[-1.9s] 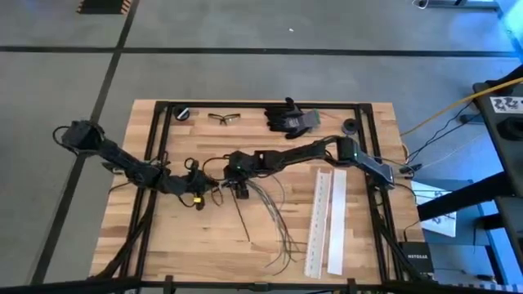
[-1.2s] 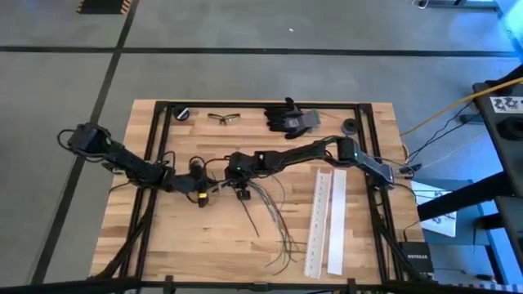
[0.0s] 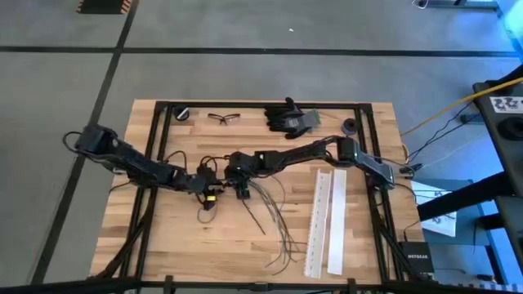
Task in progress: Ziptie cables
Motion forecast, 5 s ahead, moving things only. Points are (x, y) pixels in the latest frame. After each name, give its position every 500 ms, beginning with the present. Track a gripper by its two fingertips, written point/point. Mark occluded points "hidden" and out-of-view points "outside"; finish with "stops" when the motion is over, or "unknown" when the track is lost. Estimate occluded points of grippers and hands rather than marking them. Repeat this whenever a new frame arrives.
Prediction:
black zip tie with straight tail: (251, 211) (249, 209) (261, 207) (257, 210) stops
looped black zip tie: (207, 209) (208, 209) (207, 209) (206, 210) (205, 213) (205, 221) (205, 220) (205, 219) (208, 204) (210, 194) (211, 194)
left gripper: (224, 188)/(223, 191) (226, 183)/(225, 186) (227, 182)/(226, 185) (228, 182)/(227, 185) (223, 186)/(222, 195) (207, 198)/(208, 208) (213, 209)/(214, 217) (217, 212)/(217, 215) (214, 194)/(214, 196) (212, 183)/(212, 185) (215, 182)/(214, 185)
right gripper: (225, 183)/(227, 186) (226, 181)/(229, 185) (235, 176)/(244, 181) (236, 174)/(247, 178) (233, 174)/(243, 179) (225, 188)/(228, 193) (224, 196)/(229, 200) (225, 195)/(230, 199) (225, 191)/(229, 195) stops

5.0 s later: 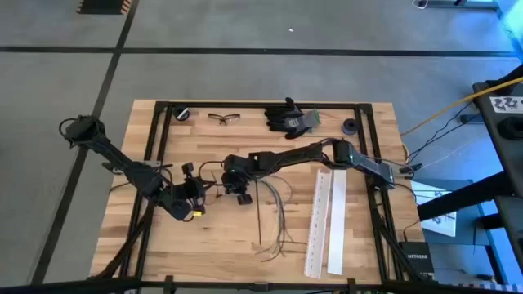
looped black zip tie: (211, 194) (215, 197) (220, 198) (221, 200) (220, 202) (219, 202) (219, 202) (219, 202) (220, 200) (225, 199) (229, 199)
left gripper: (215, 182)/(214, 185) (223, 182)/(222, 184) (227, 179)/(227, 182) (229, 178)/(229, 183) (219, 188)/(221, 194) (211, 197)/(213, 204) (210, 201)/(211, 209) (213, 197)/(213, 204) (217, 192)/(217, 197) (222, 189)/(222, 192) (225, 188)/(225, 191)

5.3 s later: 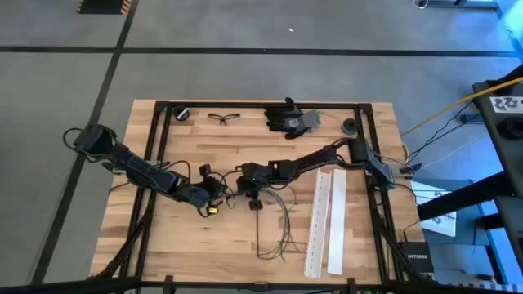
looped black zip tie: (230, 198) (231, 193) (233, 191) (234, 191) (233, 191) (232, 188) (231, 185) stops
left gripper: (226, 187)/(226, 189) (230, 181)/(230, 184) (233, 179)/(233, 182) (235, 180)/(235, 183) (235, 180)/(235, 184) (232, 178)/(233, 183) (227, 175)/(229, 180) (222, 171)/(225, 177) (224, 167)/(227, 173) (231, 166)/(233, 171) (237, 168)/(236, 172)

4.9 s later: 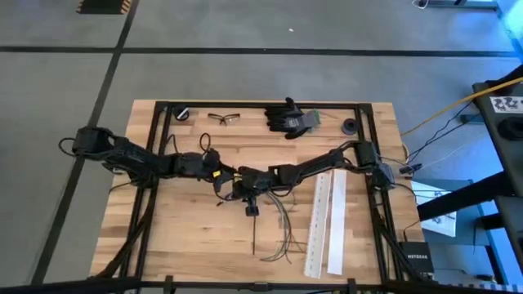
looped black zip tie: (231, 181) (230, 181) (230, 181) (230, 181) (228, 185) (226, 192) (225, 199) (225, 200) (225, 202) (229, 197) (233, 193)
left gripper: (236, 169)/(235, 172) (238, 166)/(237, 171) (237, 167)/(236, 171) (236, 167)/(235, 170) (234, 159)/(233, 161) (231, 162)/(231, 166) (225, 165)/(226, 172) (218, 181)/(219, 189) (212, 197)/(212, 205) (221, 192)/(222, 201) (230, 188)/(231, 197)
right gripper: (229, 196)/(231, 198) (228, 194)/(230, 196) (228, 195)/(230, 198) (228, 194)/(230, 197) (229, 197)/(231, 200) (231, 193)/(237, 197) (233, 188)/(244, 193) (232, 187)/(244, 191) (231, 186)/(244, 189) (232, 183)/(246, 187) (232, 179)/(248, 185)

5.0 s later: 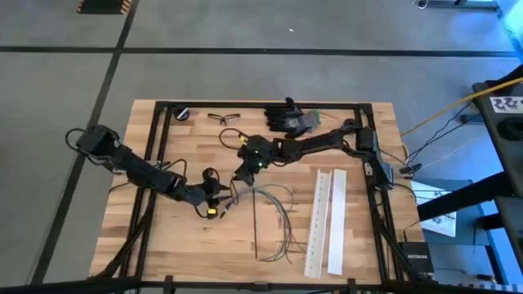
left gripper: (230, 188)/(231, 197) (232, 189)/(233, 197) (229, 190)/(230, 197) (217, 189)/(219, 196) (222, 185)/(223, 190) (229, 181)/(229, 186) (236, 183)/(235, 188) (237, 185)/(237, 187) (237, 184)/(237, 187) (234, 182)/(234, 186) (228, 179)/(230, 184)
right gripper: (232, 179)/(248, 185) (232, 181)/(235, 183) (230, 181)/(232, 182) (230, 186)/(232, 187) (231, 187)/(234, 188) (236, 183)/(243, 185) (244, 179)/(264, 181) (241, 186)/(260, 188) (237, 186)/(245, 189) (236, 185)/(239, 187) (233, 179)/(235, 181)

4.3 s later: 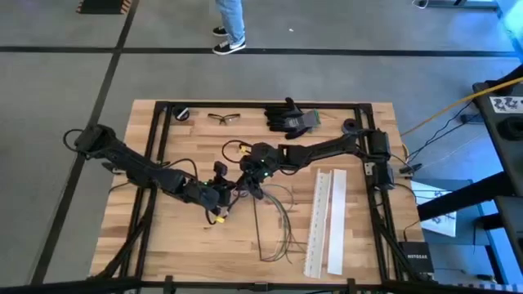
black zip tie with straight tail: (257, 225) (253, 223) (249, 221) (246, 219) (244, 217) (242, 215) (240, 212) stops
looped black zip tie: (240, 191) (237, 187) (235, 182) (232, 179) (232, 178) (232, 176) (233, 175) (234, 174) (236, 174) (239, 173) (241, 172)
left gripper: (237, 184)/(236, 187) (231, 180)/(232, 185) (224, 177)/(227, 183) (223, 171)/(226, 177) (227, 167)/(229, 171) (229, 167)/(229, 170) (229, 167)/(228, 170) (228, 166)/(227, 168) (226, 162)/(225, 165) (224, 159)/(223, 161) (219, 161)/(220, 164)
right gripper: (237, 187)/(240, 189) (234, 181)/(237, 183) (231, 176)/(233, 178) (228, 172)/(230, 174) (227, 171)/(229, 174) (230, 168)/(231, 173) (233, 165)/(231, 176) (233, 167)/(231, 178) (236, 163)/(240, 171) (240, 160)/(249, 165) (241, 156)/(253, 160)

